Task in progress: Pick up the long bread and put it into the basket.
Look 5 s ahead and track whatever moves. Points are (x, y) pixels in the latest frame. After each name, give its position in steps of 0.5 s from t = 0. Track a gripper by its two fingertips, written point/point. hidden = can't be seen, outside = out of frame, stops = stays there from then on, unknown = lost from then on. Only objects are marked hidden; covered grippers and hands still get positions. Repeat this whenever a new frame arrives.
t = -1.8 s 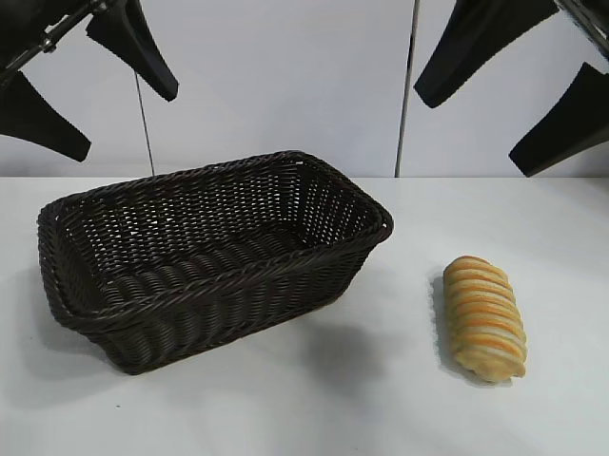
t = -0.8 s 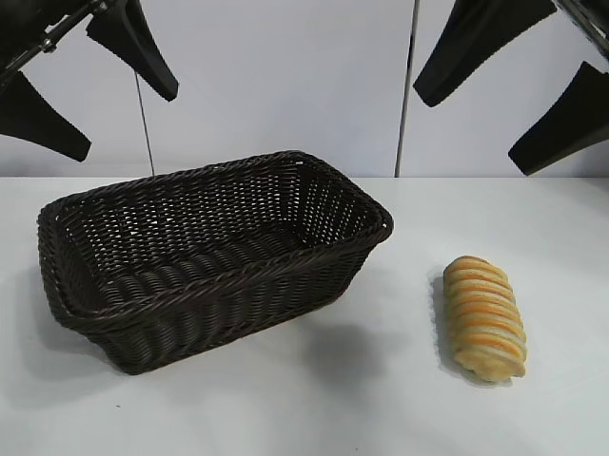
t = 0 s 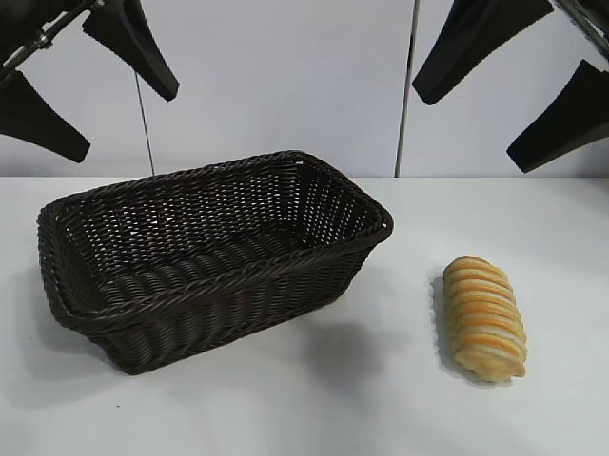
dark wicker basket: (213, 258) (213, 258) (213, 258) (213, 258) (213, 258) (213, 258) (215, 259) (206, 263) (203, 226) (204, 217) (213, 256)
left gripper: (172, 96)/(84, 157) (30, 40)/(3, 84) (33, 129)/(0, 157) (85, 203)/(0, 233) (100, 255)/(0, 286) (112, 263)/(9, 298) (102, 275)/(40, 295) (77, 274)/(50, 282) (75, 214)/(50, 222) (86, 204)/(60, 213) (105, 245)/(79, 254)

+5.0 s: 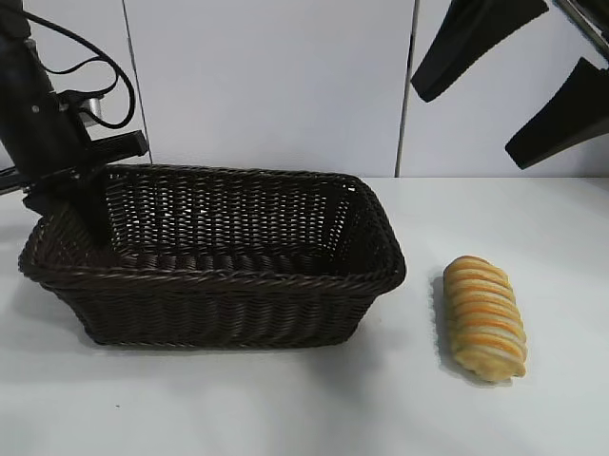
left gripper: (105, 245)/(79, 254) (108, 252)/(82, 261) (131, 246)/(61, 261) (116, 144)/(19, 160) outside outside outside outside outside outside outside
right gripper: (419, 93)/(514, 160) (419, 92)/(513, 158) (419, 92)/(513, 158) (419, 92)/(513, 158) (419, 93)/(514, 158) (421, 94)/(515, 159) (422, 95)/(517, 157) (421, 93)/(515, 155) (421, 92)/(514, 154) (421, 92)/(514, 153) (427, 71)/(516, 124)

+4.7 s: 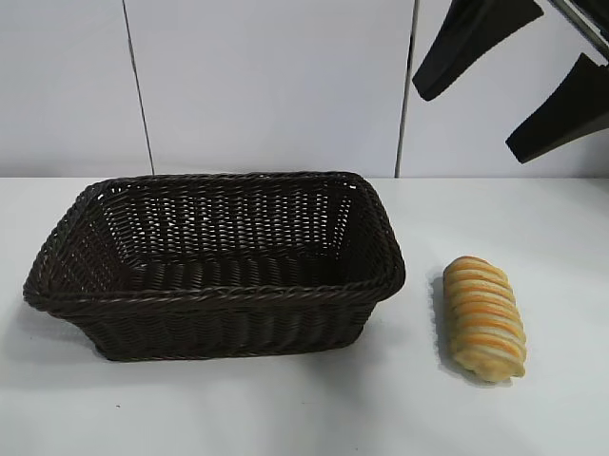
long striped bread: (484, 318) (484, 318) (484, 318) (484, 318) (484, 318) (484, 318) (484, 318) (484, 318) (485, 318) (488, 314) (516, 186)
right gripper: (421, 92)/(514, 153) (432, 54)/(517, 101) (443, 15)/(520, 48) (466, 41)/(549, 59) (456, 135)/(547, 151) (446, 228)/(545, 243) (438, 260)/(537, 275) (434, 275)/(529, 287) (435, 290)/(522, 298) (481, 287)/(500, 288) (510, 159)/(528, 161)

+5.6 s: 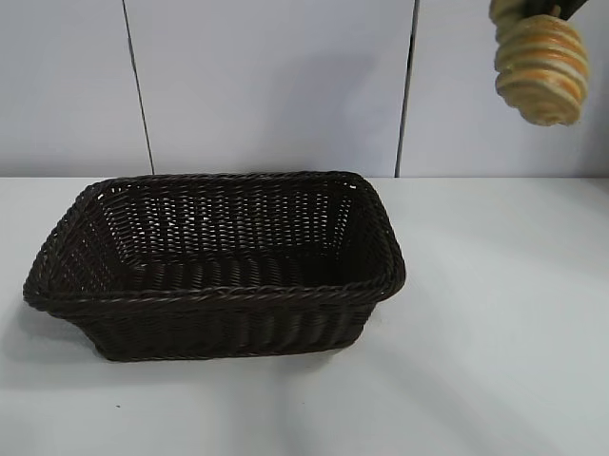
long striped bread: (538, 56) (400, 48) (323, 105) (245, 162) (217, 237) (185, 256) (180, 258) stops
right gripper: (538, 18)/(557, 20) (401, 3)/(421, 5) (321, 68)/(341, 70) (241, 134)/(260, 135) (211, 206)/(242, 202) (184, 215)/(266, 201) (220, 119)/(313, 101) (262, 35)/(366, 24) outside outside outside

